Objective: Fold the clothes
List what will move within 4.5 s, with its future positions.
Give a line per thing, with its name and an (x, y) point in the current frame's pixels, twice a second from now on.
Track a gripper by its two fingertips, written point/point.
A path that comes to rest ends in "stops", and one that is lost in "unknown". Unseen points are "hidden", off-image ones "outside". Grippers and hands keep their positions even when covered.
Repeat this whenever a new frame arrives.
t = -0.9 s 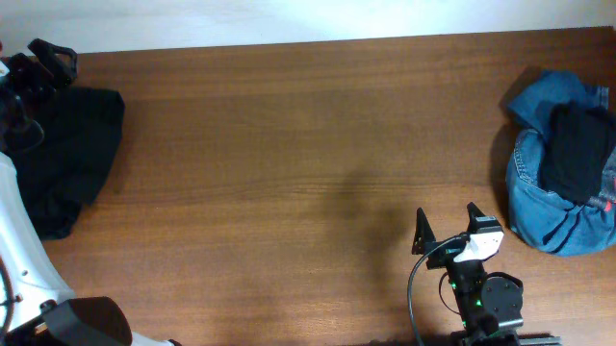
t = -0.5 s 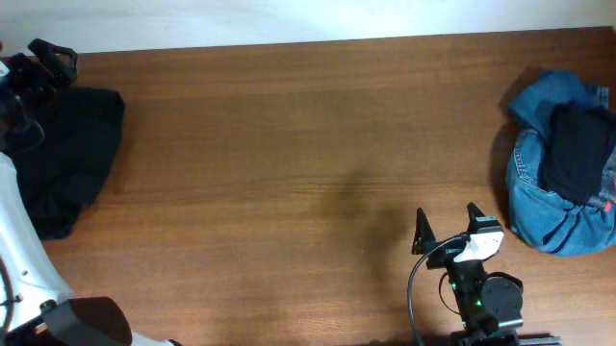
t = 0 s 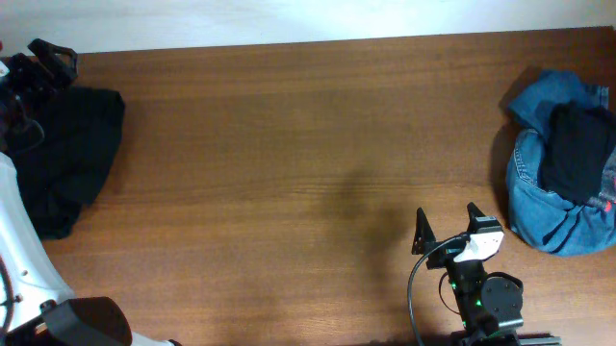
robot's left gripper: (39, 89)/(73, 53) (84, 70)/(128, 42) (115, 133)/(185, 119) (105, 255)/(172, 245) (144, 212)/(200, 207) (153, 211)/(202, 207) (165, 225)/(212, 220) stops

